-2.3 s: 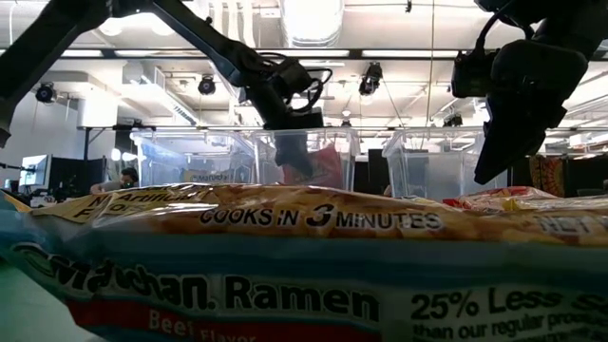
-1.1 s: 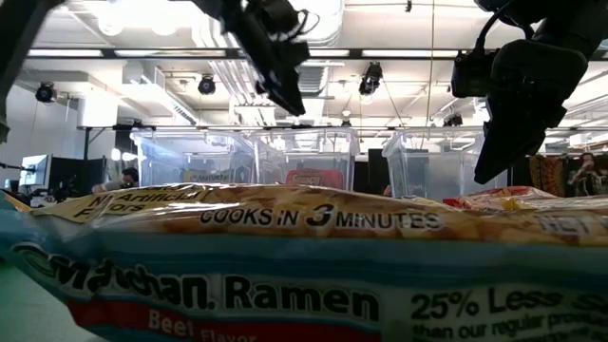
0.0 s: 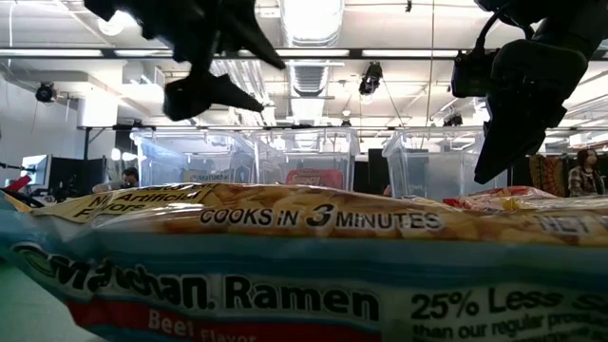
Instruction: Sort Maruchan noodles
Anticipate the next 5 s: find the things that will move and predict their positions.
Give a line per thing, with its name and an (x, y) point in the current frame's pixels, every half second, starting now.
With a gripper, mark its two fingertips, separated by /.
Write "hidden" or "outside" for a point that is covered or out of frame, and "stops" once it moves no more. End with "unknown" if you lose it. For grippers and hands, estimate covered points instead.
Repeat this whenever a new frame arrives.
yellow creamy chicken ramen packet: (565, 210) (565, 210) (565, 210) (565, 210) (565, 210) (565, 210) (565, 210) (532, 209) (521, 209) (486, 205) (479, 208)
robot's left gripper: (263, 106)/(281, 69) (220, 63)/(242, 7) (218, 82)/(243, 28) (227, 133)/(258, 90) (269, 148)/(301, 97) (326, 122)/(359, 67) (335, 121)/(368, 67) (339, 125)/(370, 74) (380, 131)/(406, 79) (422, 152)/(459, 99) (399, 176)/(440, 131)
robot's right gripper: (481, 175)/(481, 180) (481, 175)/(481, 180) (468, 164)/(468, 171) (417, 112)/(423, 129) (408, 79)/(415, 101) (573, 144)/(584, 153) outside (535, 206)/(544, 213) (595, 184)/(605, 192) (558, 220)/(567, 226) (486, 207)/(500, 214)

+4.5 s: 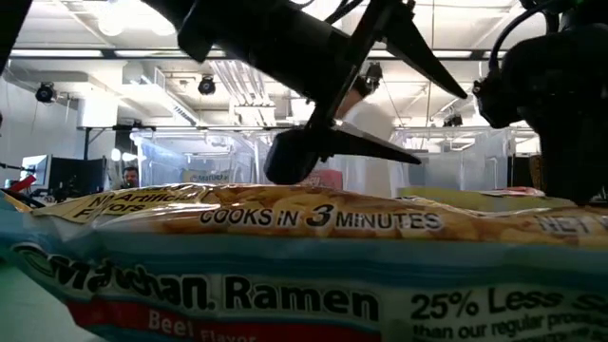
yellow creamy chicken ramen packet: (486, 205) (479, 208) (474, 209) (472, 210) (472, 209) (473, 201) (477, 173) (474, 173) (460, 177) (451, 179) (448, 182)
robot's left gripper: (422, 152)/(459, 99) (399, 176)/(440, 131) (374, 200)/(411, 167) (373, 215)/(409, 182) (382, 194)/(420, 154) (402, 196)/(442, 150) (400, 194)/(440, 146) (405, 170)/(436, 130) (412, 149)/(447, 120) (431, 170)/(470, 140) (416, 182)/(452, 159)
robot's right gripper: (558, 220)/(567, 226) (486, 207)/(500, 214) (478, 204)/(494, 212) (467, 203)/(484, 213) (492, 203)/(507, 210) (506, 225)/(521, 228) (531, 240)/(544, 241) (525, 238)/(538, 239) (517, 235)/(531, 237) (513, 233)/(527, 235) (510, 231)/(519, 231)

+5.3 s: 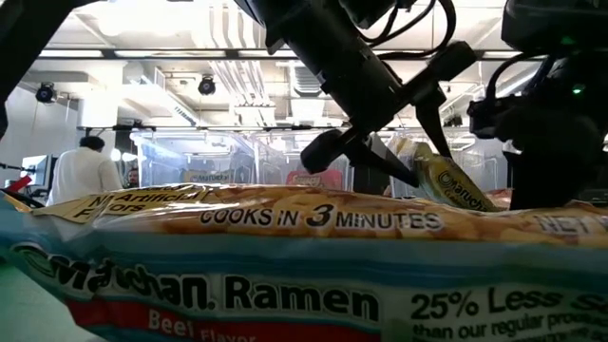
yellow creamy chicken ramen packet: (450, 184) (452, 180) (451, 148) (470, 123) (488, 174) (508, 210) (499, 208) (488, 207) (494, 210) stops
robot's left gripper: (423, 179)/(448, 164) (418, 174)/(435, 165) (416, 128)/(430, 114) (428, 76)/(439, 56) (445, 58)/(456, 36) (408, 106)/(419, 90) (396, 140)/(406, 127) (401, 142)/(412, 130) (404, 165)/(420, 148) (404, 147)/(417, 127) (404, 140)/(418, 117)
robot's right gripper: (521, 233)/(526, 233) (542, 196)/(542, 200) (527, 92)/(527, 109) (526, 42)/(516, 81) (513, 49)/(500, 100) (520, 119)/(519, 154) (530, 179)/(529, 203) (559, 222)/(551, 238) (584, 223)/(571, 237) (519, 160)/(511, 188) (538, 163)/(531, 196)

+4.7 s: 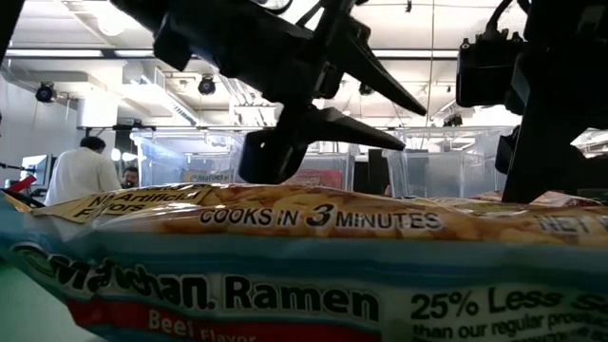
yellow creamy chicken ramen packet: (494, 210) (494, 210) (465, 199) (494, 166) (478, 163) (451, 167) (435, 164) (440, 163) (445, 145) (396, 81) (368, 78)
robot's left gripper: (408, 137)/(421, 115) (406, 137)/(419, 114) (418, 110)/(430, 86) (415, 116)/(431, 84) (406, 139)/(431, 91) (397, 176)/(425, 141) (421, 176)/(450, 143) (424, 173)/(438, 159) (422, 133)/(435, 116) (365, 75)/(373, 58) (340, 75)/(346, 58)
robot's right gripper: (523, 184)/(514, 211) (561, 142)/(550, 181) (586, 205)/(574, 232) (579, 232)/(571, 251) (546, 227)/(546, 245) (511, 228)/(517, 244) (498, 246)/(505, 265) (546, 211)/(542, 237) (535, 136)/(531, 164) (483, 95)/(487, 125) (408, 76)/(419, 110)

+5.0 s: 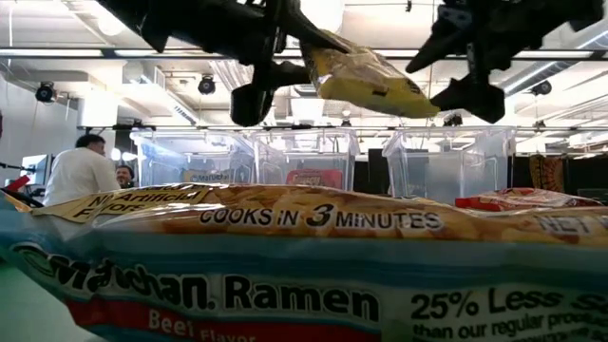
yellow creamy chicken ramen packet: (368, 78) (382, 60) (394, 44) (396, 32) (395, 32) (396, 31) (396, 29) (394, 40) (401, 63) (419, 73) (437, 99)
robot's left gripper: (340, 75)/(346, 58) (346, 59)/(350, 41) (369, 41)/(373, 24) (369, 36)/(373, 18) (370, 34)/(374, 16) (370, 34)/(374, 16) (368, 39)/(373, 17) (366, 54)/(375, 15) (344, 66)/(353, 33) (321, 56)/(330, 28) (310, 73)/(320, 50)
robot's right gripper: (408, 76)/(419, 110) (404, 42)/(403, 87) (394, 19)/(390, 65) (390, 14)/(386, 52) (389, 15)/(385, 46) (391, 14)/(387, 44) (391, 20)/(389, 40) (394, 30)/(392, 47) (400, 61)/(401, 76) (418, 61)/(421, 67) (439, 96)/(441, 96)

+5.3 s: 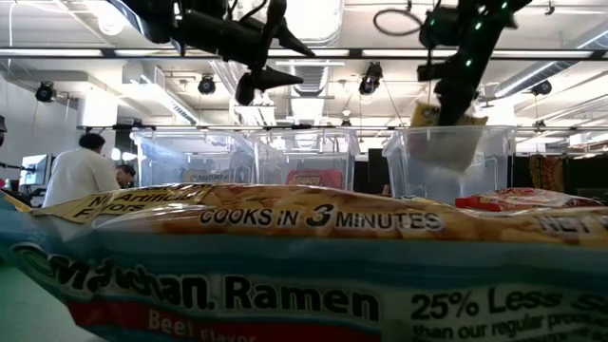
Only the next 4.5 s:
yellow creamy chicken ramen packet: (445, 136) (437, 178) (437, 181) (437, 185) (437, 188) stops
robot's left gripper: (304, 79)/(313, 58) (300, 82)/(310, 61) (300, 81)/(310, 60) (300, 81)/(310, 60) (300, 81)/(310, 60) (300, 81)/(310, 60) (303, 96)/(313, 73) (309, 88)/(322, 58) (306, 81)/(320, 47) (318, 49)/(330, 13)
robot's right gripper: (440, 131)/(442, 129) (431, 171)/(431, 169) (429, 175)/(429, 174) (431, 177)/(433, 176) (428, 176)/(429, 174) (431, 158)/(433, 154) (400, 84)/(404, 90) (399, 40)/(400, 56) (509, 94)/(509, 106) (568, 168)/(568, 170)

